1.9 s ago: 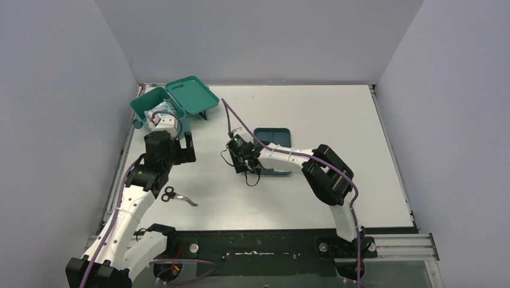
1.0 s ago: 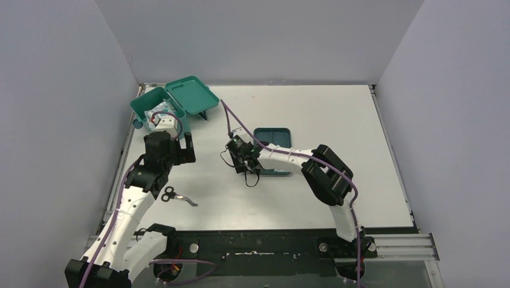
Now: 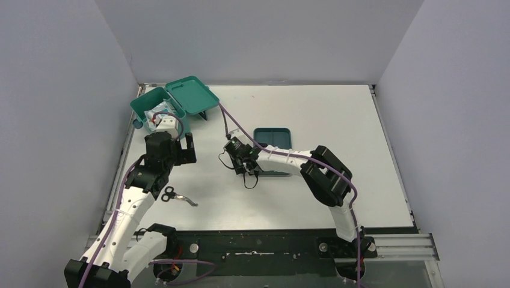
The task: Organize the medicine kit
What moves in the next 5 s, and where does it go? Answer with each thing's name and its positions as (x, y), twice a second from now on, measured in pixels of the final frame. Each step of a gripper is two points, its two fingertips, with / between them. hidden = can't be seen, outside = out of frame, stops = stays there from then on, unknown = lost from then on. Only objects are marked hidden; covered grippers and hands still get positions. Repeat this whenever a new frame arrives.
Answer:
black-handled scissors: (178, 197) (178, 197) (178, 197) (178, 197) (178, 197) (178, 197) (178, 197) (178, 197) (179, 195) (184, 189) (203, 186)
robot's left gripper: (168, 150)/(192, 149) (168, 150)/(192, 149) (169, 150)/(193, 149) (170, 151)/(194, 150) (169, 153)/(194, 152) (172, 157)/(196, 154) (168, 174)/(186, 162) (163, 194)/(172, 183) (166, 196)/(172, 189) (171, 190)/(174, 187) (193, 186)/(194, 183)
robot's right gripper: (239, 168)/(243, 167) (237, 170)/(242, 168) (244, 151)/(249, 150) (278, 136)/(283, 135) (279, 142)/(283, 142) (275, 137)/(286, 136) (265, 139)/(287, 136) (258, 149)/(279, 146) (252, 154)/(274, 150) (254, 155)/(276, 152) (261, 163)/(283, 159)

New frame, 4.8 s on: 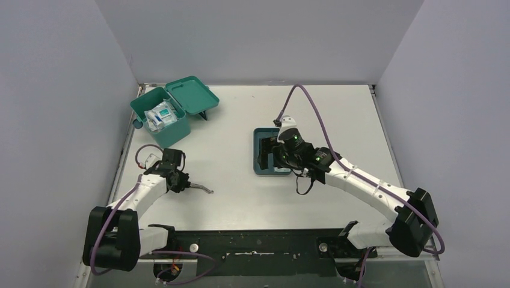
black-handled scissors: (194, 186) (221, 187) (222, 189) (222, 189) (222, 189) (227, 190) stops
robot's left gripper: (183, 185)/(185, 183) (209, 190)/(212, 187) (218, 183)/(223, 179) (227, 167)/(234, 167) (223, 182)/(231, 183) (233, 186)/(239, 187) (222, 170)/(228, 169) (215, 184)/(221, 182) (213, 184)/(219, 180) stops
robot's right gripper: (257, 160)/(279, 156) (261, 163)/(282, 159) (260, 163)/(280, 161) (261, 160)/(283, 158) (265, 155)/(287, 156) (269, 154)/(291, 155) (263, 166)/(274, 166) (256, 179)/(262, 178) (250, 179)/(252, 178) (249, 180)/(250, 180) (247, 180)/(248, 180)

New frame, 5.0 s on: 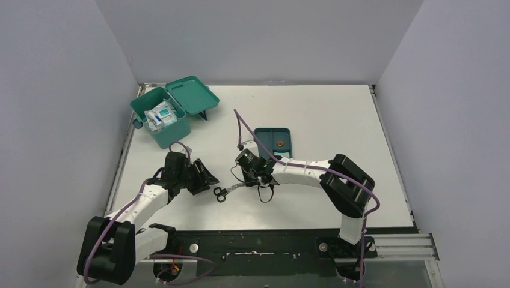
black-handled scissors: (230, 190) (232, 191) (233, 191) (233, 192) (233, 192) (232, 190) (231, 188) (230, 187) (228, 181) (235, 173) (248, 166)
robot's left gripper: (211, 186)/(218, 182) (210, 188)/(217, 183) (215, 192)/(221, 186) (219, 197)/(224, 190) (217, 205)/(222, 196) (222, 204)/(225, 195) (222, 200)/(222, 197) (219, 196)/(219, 195) (217, 189)/(217, 188) (220, 175)/(220, 175) (236, 158)/(236, 158)
robot's right gripper: (247, 181)/(248, 181) (248, 181)/(248, 181) (247, 181)/(248, 181) (249, 179)/(250, 179) (248, 179)/(249, 179) (248, 180)/(249, 180) (248, 180)/(248, 180) (246, 182)/(248, 181) (248, 169)/(255, 167) (253, 165)/(264, 160) (261, 158)/(275, 154)

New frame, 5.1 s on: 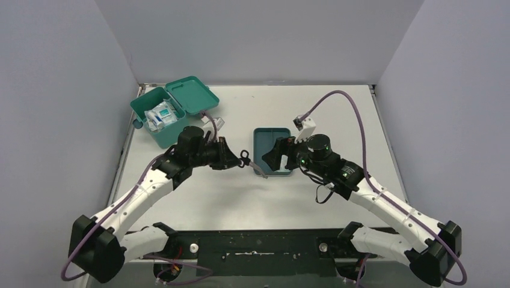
black-handled scissors: (252, 164) (255, 148) (257, 150) (264, 154) (264, 154) (264, 154) (264, 154) (264, 154) (264, 154) (260, 158) (260, 158)
robot's left gripper: (241, 161)/(241, 161) (245, 142)/(245, 142) (250, 140)/(250, 141) (256, 139)/(257, 139) (258, 134)/(261, 136) (236, 126)/(244, 129) (202, 138)/(222, 141) (177, 146)/(200, 145) (162, 144)/(186, 140) (153, 142)/(175, 133) (132, 138)/(147, 127)
robot's right gripper: (263, 156)/(281, 152) (273, 156)/(294, 152) (275, 156)/(296, 153) (275, 155)/(296, 153) (276, 155)/(297, 153) (279, 154)/(301, 157) (285, 160)/(299, 163) (288, 166)/(294, 168) stops

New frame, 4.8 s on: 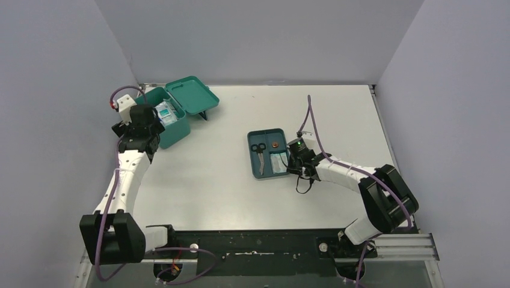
black-handled scissors: (260, 158) (260, 158) (261, 157) (262, 156) (261, 143) (258, 132) (245, 126) (223, 126) (208, 127) (195, 127) (196, 129)
dark teal divided tray: (269, 154) (269, 152) (271, 151) (272, 151) (271, 137) (269, 125) (255, 117) (233, 116) (216, 116) (204, 118) (205, 120)
green medicine box with hinged lid: (175, 111) (175, 111) (177, 111) (180, 112) (191, 116) (213, 124) (219, 126) stops
small round orange tin: (275, 145) (275, 142) (276, 142) (277, 141) (277, 127) (275, 115) (262, 107) (237, 111) (221, 112) (208, 113) (209, 116)
white gauze packet: (279, 162) (280, 161) (282, 160) (284, 159) (284, 148) (282, 137) (270, 127) (247, 126) (231, 125) (218, 124) (218, 126)
white and blue medical packets: (161, 115) (161, 115) (163, 116) (166, 116) (176, 118) (198, 126) (205, 129) (206, 129) (206, 129) hidden hidden
robot's left gripper: (134, 138)/(150, 127) (138, 132)/(148, 124) (142, 134)/(148, 128) (151, 132)/(152, 132) (162, 134)/(163, 134) (183, 141)/(184, 141) (190, 141)/(198, 136) (170, 122)/(189, 110) (161, 116)/(180, 106) (163, 121)/(174, 113) (172, 126)/(180, 120)
robot's right gripper: (289, 168)/(290, 168) (292, 165)/(293, 165) (292, 166)/(293, 167) (294, 164)/(295, 165) (296, 152)/(297, 152) (295, 141)/(296, 141) (285, 131)/(286, 131) (259, 128)/(260, 128) (242, 127)/(243, 127) (228, 127)/(229, 127) (229, 129)/(230, 129)

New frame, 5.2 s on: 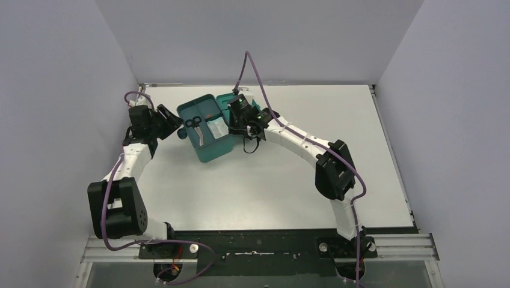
robot's left gripper: (175, 126)/(182, 120) (175, 125)/(182, 120) (176, 127)/(182, 123) (178, 126)/(183, 123) (178, 125)/(184, 121) (178, 129)/(188, 123) (185, 104)/(195, 100) (207, 112)/(212, 110) (208, 114)/(213, 113) (189, 114)/(199, 110) (178, 137)/(194, 128)
robot's right gripper: (230, 128)/(231, 128) (228, 127)/(229, 127) (227, 127)/(230, 127) (228, 131)/(232, 131) (228, 131)/(232, 131) (233, 130)/(244, 131) (252, 121)/(273, 125) (256, 121)/(274, 126) (255, 121)/(273, 125) (260, 118)/(276, 126) (258, 123)/(270, 133)

